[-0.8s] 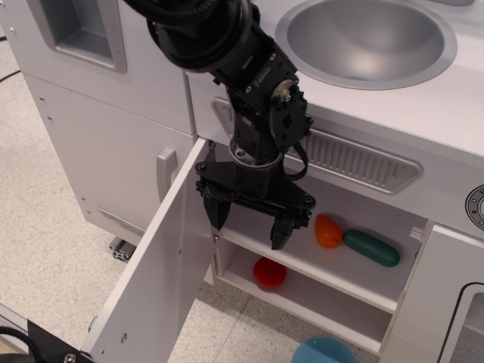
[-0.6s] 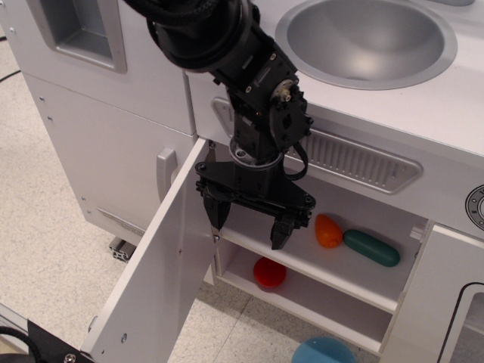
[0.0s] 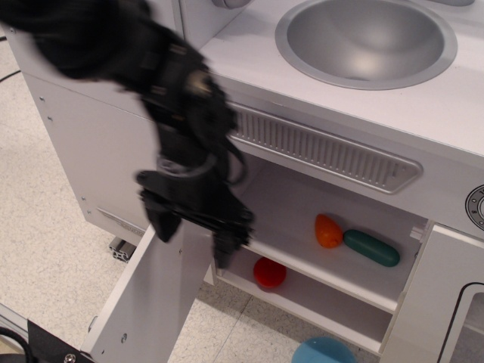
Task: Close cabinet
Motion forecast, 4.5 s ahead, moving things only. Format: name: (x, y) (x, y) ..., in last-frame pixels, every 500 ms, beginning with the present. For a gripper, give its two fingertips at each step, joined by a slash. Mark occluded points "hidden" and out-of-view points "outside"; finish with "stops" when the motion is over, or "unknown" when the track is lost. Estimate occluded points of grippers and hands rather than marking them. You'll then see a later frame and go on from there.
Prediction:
white cabinet door with gray handle: (161, 289) (161, 289) (161, 289) (214, 293) (275, 271) (280, 269) (281, 268) (283, 267) (297, 248) (306, 231)
black robot gripper: (165, 241)/(222, 267) (130, 242)/(187, 269) (129, 257)/(188, 285) (190, 270)/(251, 289) (276, 274)/(346, 286) (275, 259)/(344, 277) (239, 282)/(299, 308) (234, 285)/(289, 310) (263, 271)/(319, 288) (287, 261)/(342, 275)

